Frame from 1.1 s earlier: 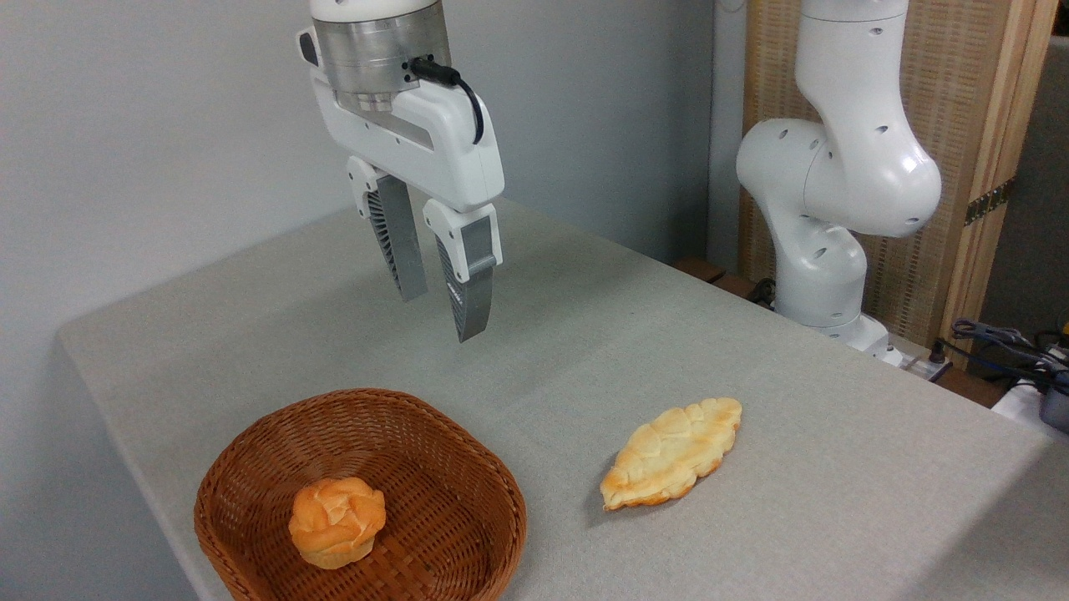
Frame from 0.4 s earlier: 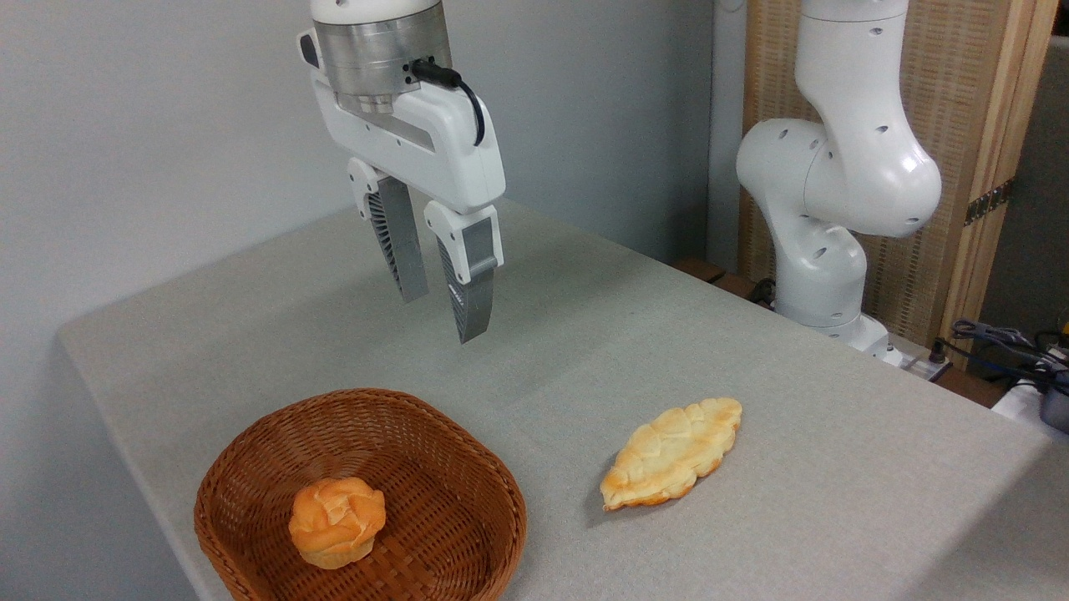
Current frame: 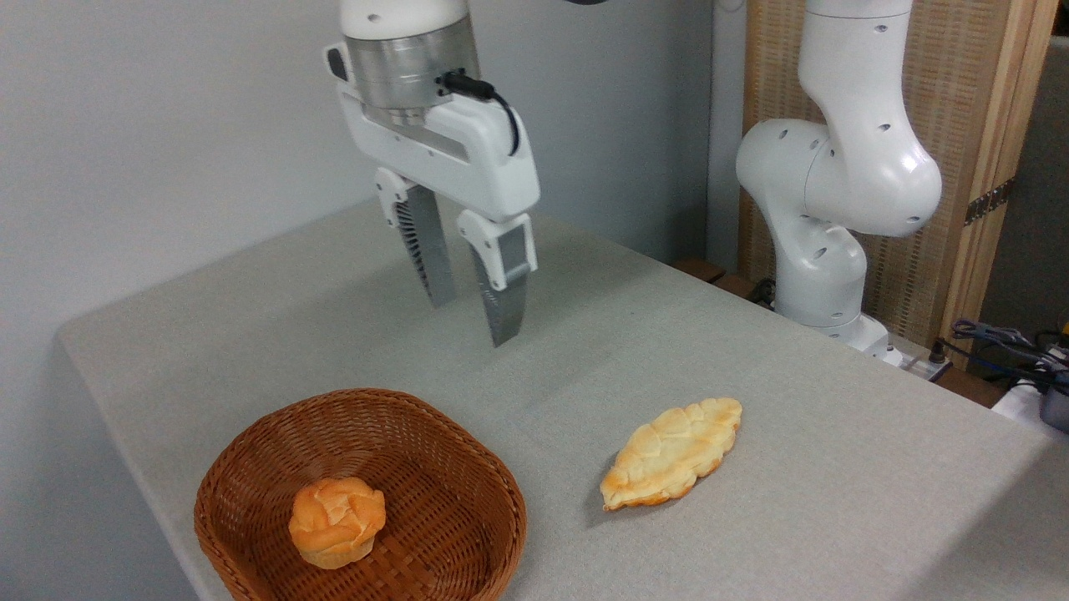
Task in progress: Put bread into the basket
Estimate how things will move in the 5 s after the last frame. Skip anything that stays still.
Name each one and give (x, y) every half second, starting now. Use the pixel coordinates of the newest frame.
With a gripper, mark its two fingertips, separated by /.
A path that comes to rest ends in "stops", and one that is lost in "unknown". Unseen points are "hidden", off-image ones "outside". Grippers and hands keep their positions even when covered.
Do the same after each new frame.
long braided bread loaf: (671, 452) (671, 452) (671, 452) (668, 447) (664, 435) (662, 435) (648, 433) (505, 375) (468, 440) (444, 518) (433, 558)
white gripper with gray fingers: (443, 302)/(504, 342) (525, 340)/(588, 379) (618, 399)/(674, 438) (662, 432)/(717, 470) (659, 438)/(709, 475) (658, 438)/(694, 467) (646, 430)/(678, 461) (509, 372)/(537, 402) (448, 367)/(478, 406) (397, 368)/(430, 417) (366, 354)/(412, 406)

